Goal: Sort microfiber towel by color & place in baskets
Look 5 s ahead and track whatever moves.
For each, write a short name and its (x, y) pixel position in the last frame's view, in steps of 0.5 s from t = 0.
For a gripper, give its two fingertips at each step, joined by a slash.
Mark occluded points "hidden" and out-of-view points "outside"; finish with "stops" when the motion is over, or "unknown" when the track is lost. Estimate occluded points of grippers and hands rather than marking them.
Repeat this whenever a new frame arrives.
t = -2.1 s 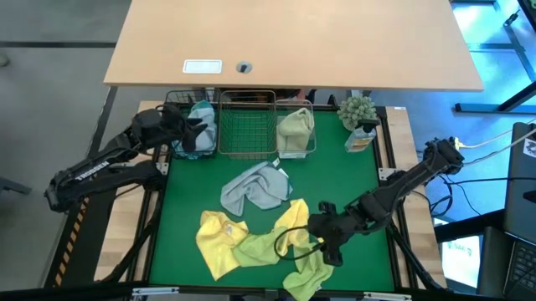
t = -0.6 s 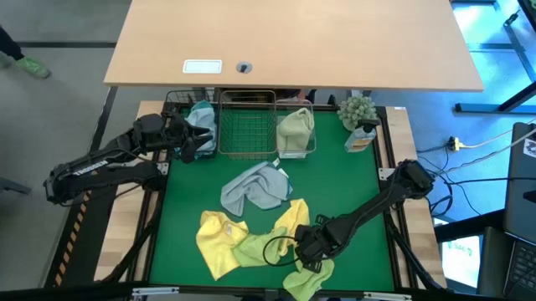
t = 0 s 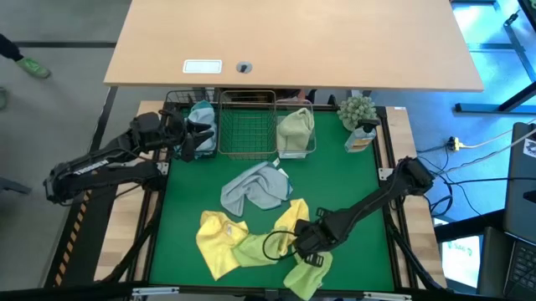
light green towel: (307, 270) (307, 232) (301, 183) (295, 135) (295, 121) (294, 128) (293, 127) stops
robot's left gripper: (211, 127)/(213, 134) (219, 131)/(220, 138) (232, 141)/(233, 149) (240, 154)/(240, 163) (244, 167)/(242, 176) (243, 175)/(241, 185) (239, 193)/(235, 203) (229, 216)/(222, 225) (214, 217)/(211, 225) (210, 210)/(209, 219) (215, 216)/(215, 224)
robot's right gripper: (312, 240)/(313, 240) (309, 208)/(309, 207) (296, 160)/(296, 160) (301, 110)/(302, 109) (292, 101)/(292, 100) (292, 123)/(292, 123) (293, 127)/(293, 127) (292, 129)/(293, 125) (292, 127)/(295, 119) (287, 129)/(288, 120) (283, 145)/(282, 135)

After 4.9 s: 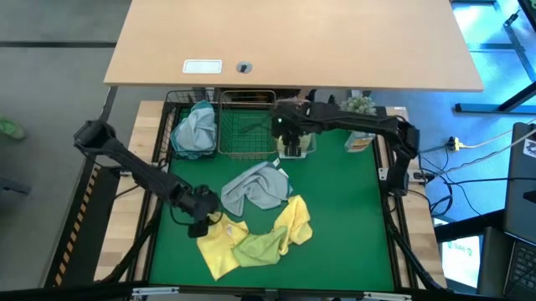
yellow towel with tag: (220, 242) (222, 244) (223, 244) (225, 245) (231, 209) (237, 163) (243, 134) (246, 130) (246, 134) stops
robot's left gripper: (213, 214)/(213, 223) (218, 217)/(218, 226) (218, 220)/(218, 223) (220, 225)/(220, 225) (231, 209)/(231, 209) (221, 149)/(221, 149) (228, 115)/(228, 115) (244, 120)/(244, 120) (244, 124)/(247, 125) (243, 122)/(249, 127) (239, 116)/(245, 122)
robot's right gripper: (283, 139)/(284, 129) (291, 171)/(290, 162) (296, 192)/(294, 182) (310, 197)/(309, 187) (318, 190)/(319, 180) (308, 194)/(308, 183) (299, 189)/(297, 178) stops

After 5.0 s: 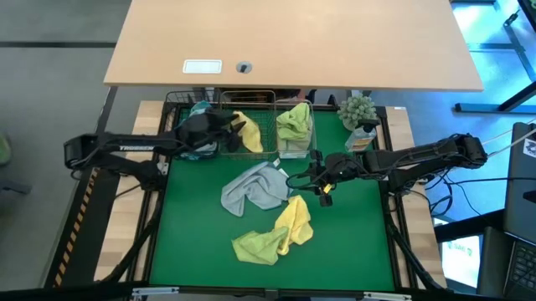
blue-gray towel: (255, 187) (255, 187) (255, 187) (255, 187) (255, 187) (259, 186) (258, 184) (258, 181) (234, 145) (199, 118) (194, 121)
robot's left gripper: (239, 116)/(245, 122) (236, 115)/(241, 120) (247, 151)/(248, 159) (243, 174)/(245, 183) (243, 179)/(246, 188) (241, 183)/(245, 190) (250, 192)/(250, 193) (249, 178)/(250, 179) (225, 138)/(226, 139) (190, 108)/(192, 109) (185, 115)/(187, 116)

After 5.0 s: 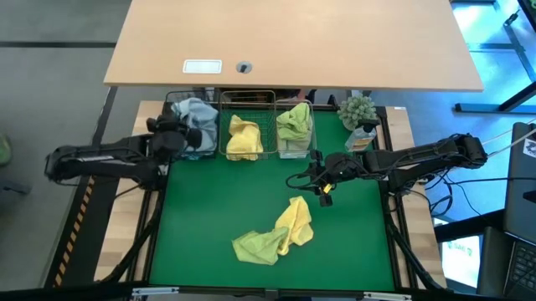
yellow towel: (293, 224) (293, 224) (293, 224) (293, 224) (293, 224) (293, 224) (292, 224) (292, 224) (293, 221) (287, 199) (270, 166)
light green towel: (259, 247) (259, 247) (259, 247) (259, 247) (259, 247) (259, 247) (259, 247) (259, 247) (259, 246) (260, 239) (261, 235)
robot's left gripper: (185, 115)/(187, 116) (183, 125)/(186, 126) (179, 124)/(187, 126) (185, 118)/(194, 121) (203, 120)/(209, 125) (218, 127)/(224, 134) (223, 131)/(229, 138) (230, 143)/(234, 151) (236, 166)/(237, 176) (246, 186)/(247, 196) (243, 200)/(243, 211)
robot's right gripper: (299, 189)/(297, 178) (301, 196)/(298, 186) (301, 198)/(299, 188) (301, 198)/(299, 189) (305, 215)/(302, 205) (302, 220)/(300, 211) (302, 219)/(300, 210) (298, 214)/(298, 213) (301, 209)/(301, 208) (295, 192)/(295, 191) (279, 157)/(279, 156)

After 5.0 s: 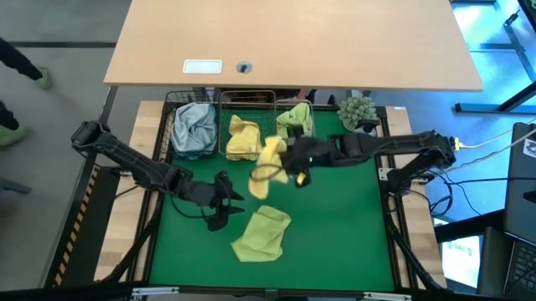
yellow towel: (270, 166) (255, 125) (254, 131) stops
light green towel: (261, 235) (261, 235) (261, 235) (261, 235) (261, 235) (261, 235) (261, 235) (262, 235) (264, 233) (271, 225) (277, 216)
robot's left gripper: (243, 200)/(243, 211) (243, 199)/(243, 209) (243, 199)/(244, 209) (244, 199)/(244, 209) (244, 199)/(244, 209) (243, 199)/(244, 210) (256, 208)/(256, 219) (263, 222)/(261, 232) (260, 234)/(257, 244) (260, 236)/(260, 239) (268, 228)/(268, 229)
robot's right gripper: (279, 157)/(279, 156) (263, 116)/(264, 115) (256, 125)/(256, 124) (257, 127)/(257, 126) (257, 130)/(257, 123) (258, 128)/(259, 118) (275, 127)/(276, 115) (295, 140)/(297, 127) (317, 148)/(319, 135) (313, 167)/(315, 155) (314, 171)/(315, 161)

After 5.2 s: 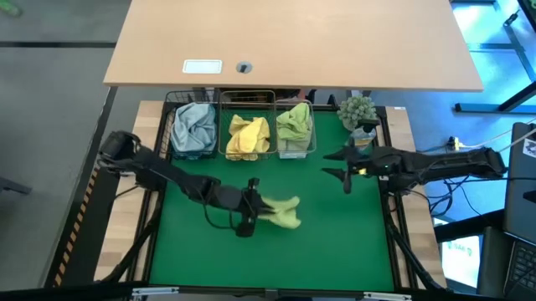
light green towel: (280, 212) (301, 168) (299, 150) (297, 133) (296, 124) stops
robot's left gripper: (274, 212)/(274, 213) (291, 167)/(291, 168) (289, 114)/(289, 115) (289, 112)/(289, 112) (290, 120)/(291, 122) (290, 115)/(294, 121) (281, 95)/(285, 102) (242, 102)/(242, 104) (208, 129)/(208, 129) (197, 148)/(197, 148) (204, 159)/(204, 160)
robot's right gripper: (320, 169)/(322, 158) (333, 167)/(334, 157) stops

